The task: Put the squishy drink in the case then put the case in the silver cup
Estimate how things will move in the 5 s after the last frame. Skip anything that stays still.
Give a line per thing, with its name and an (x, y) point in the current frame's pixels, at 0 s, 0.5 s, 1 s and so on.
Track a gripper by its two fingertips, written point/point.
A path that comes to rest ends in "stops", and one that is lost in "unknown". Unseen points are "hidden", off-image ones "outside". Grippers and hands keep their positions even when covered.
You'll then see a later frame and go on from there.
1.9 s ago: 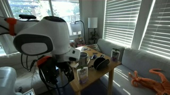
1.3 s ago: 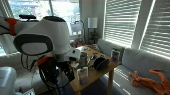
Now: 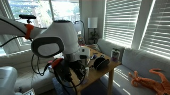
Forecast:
purple and white squishy drink pouch: (83, 75) (84, 75) (85, 71) (84, 71) (89, 67) (93, 64) (93, 64) (95, 63) (97, 62) (99, 62) (101, 62)
gripper: (81, 79)/(79, 77) (82, 78)/(82, 78) (84, 73)/(83, 73) (82, 73)/(81, 73) (88, 66)/(88, 66) (92, 65)/(92, 65) (92, 66)/(92, 66) (93, 63)/(93, 63) (97, 62)/(97, 62) (98, 61)/(98, 61) (99, 62)/(99, 62)

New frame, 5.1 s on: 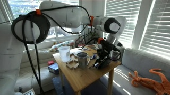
purple and white squishy drink pouch: (101, 62) (105, 64) (105, 64) (105, 64) (105, 64) (105, 64) (105, 63) (104, 61) (103, 55) (100, 49) (96, 46)
black zippered case: (103, 63) (104, 64) (104, 64) (104, 64) (104, 64) (104, 64) (104, 63) (103, 61) (101, 55) (99, 48) (95, 46)
gripper: (99, 63)/(99, 62) (102, 63)/(98, 60) (105, 63)/(97, 57) (114, 65)/(105, 58) (114, 66)/(105, 58) (113, 69)/(106, 63) (111, 68)/(106, 64) (108, 66)/(108, 66) (108, 64)/(107, 63) (104, 53)/(104, 53) (98, 48)/(98, 48)

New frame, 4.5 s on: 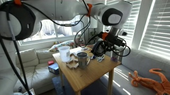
purple and white squishy drink pouch: (101, 49) (96, 46) (92, 44) (90, 46) (88, 45) (86, 43) (85, 43) (84, 43) (83, 44) (83, 46) (83, 47)
black zippered case: (99, 49) (95, 46) (91, 44) (88, 46) (87, 45) (84, 43) (83, 43) (83, 44) (82, 44) (81, 46) (81, 48)
gripper: (104, 54)/(104, 54) (99, 48)/(98, 48) (96, 48)/(95, 48) (94, 50)/(93, 49) (92, 49)/(91, 49) (89, 46)/(89, 46) (88, 46)/(88, 45) (88, 46)/(87, 46) (88, 46)/(87, 46) (87, 48)/(86, 48) (87, 50)/(86, 50)

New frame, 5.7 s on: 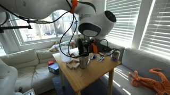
purple and white squishy drink pouch: (83, 47) (84, 47) (83, 48) (83, 48) (83, 48) (81, 49) (79, 50) stops
black zippered case: (82, 47) (82, 48) (82, 48) (81, 49) (81, 49) (80, 50) (78, 50) (79, 50) (79, 50) stops
silver cup: (84, 60) (84, 60) (84, 60) (84, 60) (84, 61) (82, 61) (81, 61) (81, 61) (81, 62) stops
gripper: (88, 50)/(88, 50) (88, 49)/(87, 49) (87, 50)/(87, 50) (87, 51)/(86, 51) (87, 51)/(87, 51) (89, 53)/(84, 53) (91, 53)/(82, 53) (91, 53)/(83, 54) (90, 53)/(85, 54) (90, 53)/(84, 53) (90, 51)/(84, 52)

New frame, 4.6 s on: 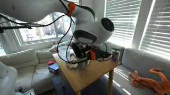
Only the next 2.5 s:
gripper: (90, 52)/(84, 53) (90, 51)/(84, 52) (90, 51)/(84, 51) (92, 48)/(83, 48) (92, 42)/(81, 42) (92, 34)/(81, 31)

